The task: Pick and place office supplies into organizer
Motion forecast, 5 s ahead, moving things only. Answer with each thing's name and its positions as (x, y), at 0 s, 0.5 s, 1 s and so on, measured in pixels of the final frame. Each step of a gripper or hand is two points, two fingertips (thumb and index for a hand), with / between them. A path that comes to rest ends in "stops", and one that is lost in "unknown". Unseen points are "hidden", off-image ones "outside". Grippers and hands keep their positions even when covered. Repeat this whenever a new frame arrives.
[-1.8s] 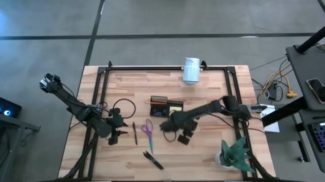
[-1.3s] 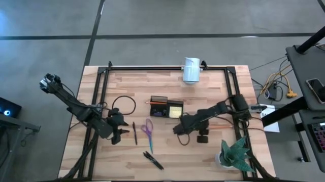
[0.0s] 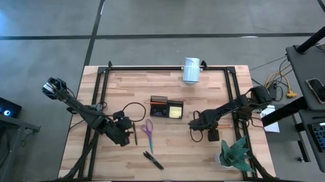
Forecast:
orange pencil: (217, 127) hidden hidden hidden (174, 144) (174, 144) hidden (174, 144) stops
robot's left gripper: (133, 127)/(134, 132) (133, 127)/(134, 132) (133, 127)/(134, 132) (133, 127)/(134, 132) (134, 128)/(135, 133) (140, 133)/(140, 138) (152, 144)/(151, 145) (157, 144)/(157, 144) (161, 139)/(161, 139) stops
robot's right gripper: (214, 132)/(213, 126) (214, 130)/(213, 126) (213, 128)/(212, 127) (179, 141)/(179, 140) (168, 145)/(168, 143) (161, 141)/(165, 135) (178, 150)/(179, 149) (196, 154)/(196, 154) (201, 152)/(201, 152) (207, 148)/(207, 148) (203, 145)/(203, 145)

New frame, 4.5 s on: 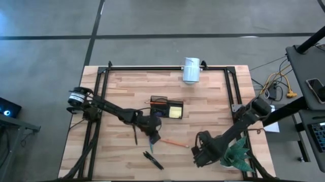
orange pencil: (174, 144) (174, 144) (174, 144) (174, 144) (174, 144) (174, 144) (174, 142) (175, 141) (175, 141) (174, 138) (174, 129)
robot's right gripper: (207, 148)/(207, 148) (203, 145)/(203, 145) (194, 150)/(195, 147) (189, 154)/(190, 147) (188, 151)/(189, 145) (188, 149)/(189, 144) (185, 146)/(187, 141) (187, 147)/(188, 142) (187, 146)/(187, 141) (187, 143)/(187, 140) (185, 142)/(185, 141)

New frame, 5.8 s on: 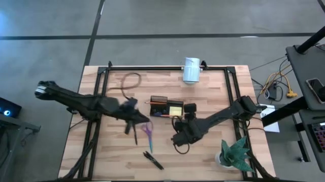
orange pencil: (173, 116) hidden hidden hidden hidden (163, 100) stops
robot's left gripper: (149, 119)/(149, 119) (133, 112)/(133, 112) (134, 114)/(134, 114) (135, 114)/(135, 114) (134, 114)/(134, 114) (135, 114)/(135, 114) (132, 121)/(132, 121) (128, 136)/(128, 136) (127, 138)/(127, 138) (128, 135)/(128, 136) (128, 134)/(128, 134)
robot's right gripper: (188, 116)/(188, 115) (184, 98)/(184, 98) (183, 93)/(183, 93) (175, 94)/(174, 92) (169, 93)/(169, 88) (158, 129)/(161, 124) (161, 141)/(164, 137) (155, 159)/(157, 155) (146, 135)/(149, 132) (144, 128)/(150, 124) (146, 128)/(151, 124)

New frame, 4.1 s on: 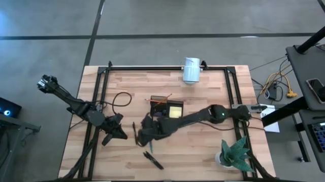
purple-handled scissors: (149, 134) (149, 134) (150, 134) (163, 135) (164, 134) (161, 117) (159, 90) (152, 85) (143, 84) stops
robot's left gripper: (127, 138)/(127, 138) (128, 135)/(128, 135) (128, 134)/(128, 134) (129, 134)/(129, 134) (129, 134)/(129, 134) (128, 133)/(128, 133) (128, 133)/(128, 133) (128, 134)/(128, 134) (128, 132)/(128, 132) (130, 95)/(131, 100) (135, 73)/(136, 75)
robot's right gripper: (145, 132)/(149, 129) (145, 129)/(150, 125) (148, 127)/(152, 124) (160, 130)/(163, 128) (161, 130)/(162, 130) (153, 113)/(154, 112) (161, 78)/(162, 77) (157, 82)/(158, 82) (157, 85)/(157, 85) (172, 91)/(178, 87) (175, 94)/(182, 89)

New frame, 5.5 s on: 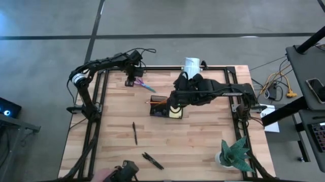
purple-handled scissors: (143, 84) (142, 82) (143, 86) (149, 91) (147, 89) (143, 84) (142, 83) (145, 86) (149, 94) stops
human hand: (115, 177)/(114, 170) (121, 173)/(120, 166) (123, 180)/(121, 175) outside outside outside outside outside outside outside outside
robot's left gripper: (136, 76)/(136, 79) (139, 77)/(138, 80) (139, 85)/(139, 87) (144, 94)/(143, 95) (144, 95)/(144, 95) (138, 83)/(137, 84) (135, 76)/(135, 77) (141, 80)/(141, 80) (145, 87)/(144, 88) (148, 91)/(145, 94) (130, 115)/(132, 120)
robot's right gripper: (177, 90)/(183, 85) (177, 90)/(183, 84) (178, 89)/(184, 83) (179, 87)/(186, 81) (179, 86)/(186, 80) (180, 84)/(186, 78) (180, 83)/(187, 77) (180, 83)/(187, 77) (180, 83)/(187, 77) (179, 88)/(186, 82) (172, 113)/(179, 108)

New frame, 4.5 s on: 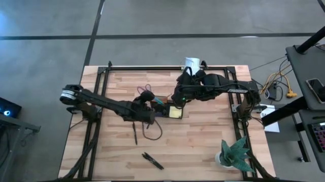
black pen: (135, 133) (135, 133) (135, 133) (135, 133) (135, 127) (135, 119) (145, 104) (153, 98) (159, 104) (160, 107) (160, 107)
robot's left gripper: (148, 91)/(145, 94) (130, 115)/(132, 120) (130, 127)/(134, 129) (133, 127)/(138, 128) (135, 128)/(136, 128) (137, 114)/(137, 114) (152, 88)/(153, 88) (158, 90)/(158, 91) (163, 98)/(164, 99) (158, 108)/(162, 113) (148, 148)/(149, 151)
robot's right gripper: (179, 88)/(186, 82) (172, 113)/(179, 108) (173, 120)/(180, 116) (189, 117)/(196, 113) (197, 111)/(203, 107) (197, 104)/(204, 100) (199, 96)/(207, 93) (199, 98)/(206, 95) (199, 99)/(206, 96) stops

